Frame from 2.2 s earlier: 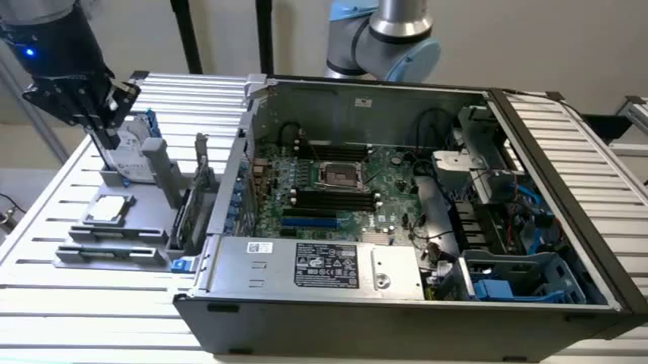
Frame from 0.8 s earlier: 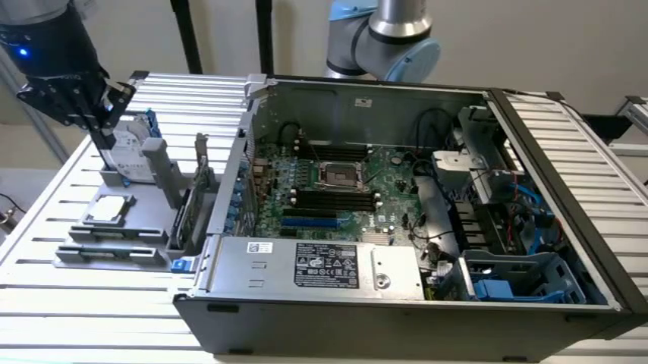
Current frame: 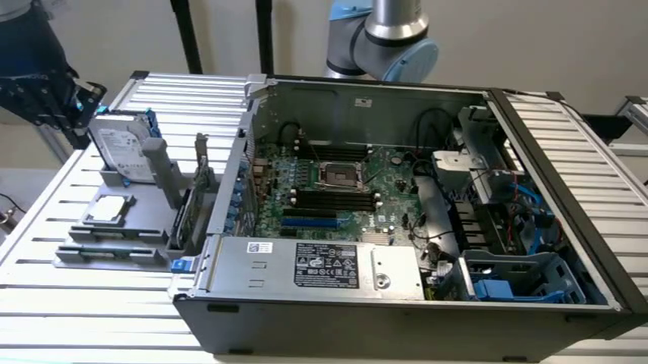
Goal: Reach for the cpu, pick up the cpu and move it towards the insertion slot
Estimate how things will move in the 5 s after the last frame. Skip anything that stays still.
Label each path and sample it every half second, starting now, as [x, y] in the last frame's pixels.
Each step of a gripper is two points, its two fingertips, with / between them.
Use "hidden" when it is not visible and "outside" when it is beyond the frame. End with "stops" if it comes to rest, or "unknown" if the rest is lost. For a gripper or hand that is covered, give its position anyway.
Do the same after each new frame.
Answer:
black two-finger gripper: [79, 148]/[84, 147] [71, 147]/[86, 146] [63, 146]/[87, 146] [55, 145]/[89, 146] [47, 145]/[90, 146] [47, 147]/[91, 148] [50, 151]/[94, 152] [54, 156]/[97, 157] [57, 160]/[100, 162] [60, 165]/[103, 167] [62, 171]/[105, 173]

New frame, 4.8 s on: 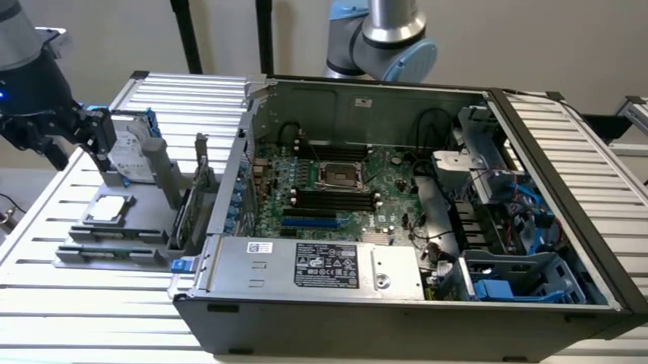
black two-finger gripper: [61, 168]/[104, 170] [63, 175]/[105, 177] [66, 180]/[108, 182] [69, 184]/[110, 186] [72, 188]/[112, 190] [74, 192]/[114, 194] [77, 196]/[116, 197] [79, 199]/[117, 200] [81, 203]/[119, 204] [84, 205]/[122, 206] [86, 207]/[125, 208]

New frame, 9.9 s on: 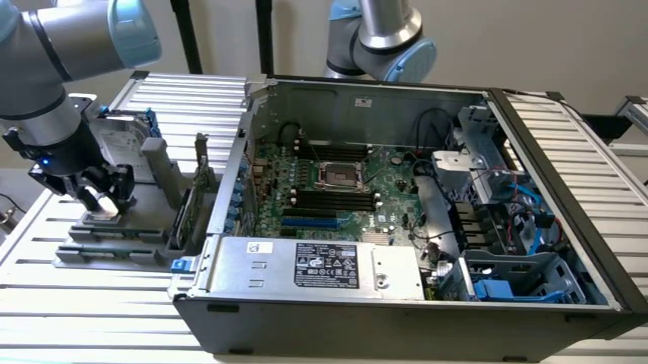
silver square CPU: [106, 208] [106, 207] [104, 205] [101, 200] [98, 193] [94, 184] [91, 175] [90, 164] [94, 153] [101, 142] [110, 131]
black two-finger gripper: [92, 209]/[123, 210] [92, 209]/[123, 210] [91, 206]/[121, 208] [88, 202]/[119, 204] [85, 195]/[116, 198] [82, 186]/[114, 188] [79, 176]/[111, 179] [78, 165]/[112, 167] [80, 154]/[115, 156] [85, 143]/[122, 144] [94, 132]/[133, 134]

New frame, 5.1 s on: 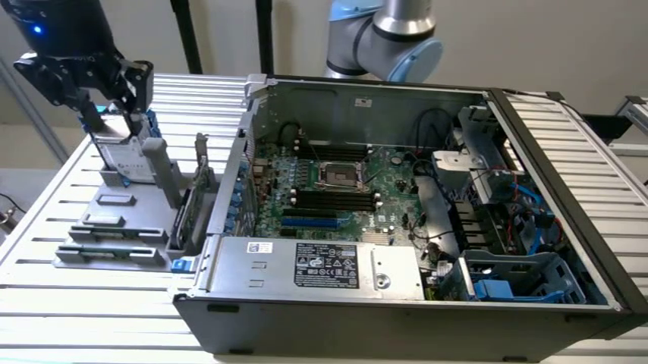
silver square CPU: [112, 129] [129, 126] [146, 124] [163, 122] [180, 121] [198, 119] [216, 118] [234, 116] [252, 117] [269, 118] [287, 119]
black two-finger gripper: [96, 129]/[136, 131] [112, 126]/[152, 128] [129, 124]/[168, 126] [146, 122]/[185, 124] [164, 121]/[202, 123] [181, 120]/[219, 122] [198, 118]/[237, 121] [216, 117]/[254, 120] [233, 118]/[272, 121] [251, 119]/[289, 122] [269, 121]/[306, 124]

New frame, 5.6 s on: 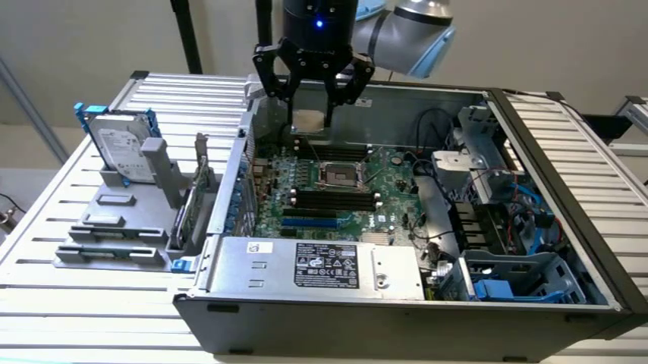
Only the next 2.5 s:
silver square CPU: [308, 121] [322, 119] [334, 115] [343, 110] [346, 108] [349, 106]
black two-finger gripper: [290, 123]/[327, 126] [305, 120]/[341, 123] [317, 117]/[353, 119] [327, 112]/[361, 114] [330, 110]/[363, 112] [333, 108]/[366, 110]

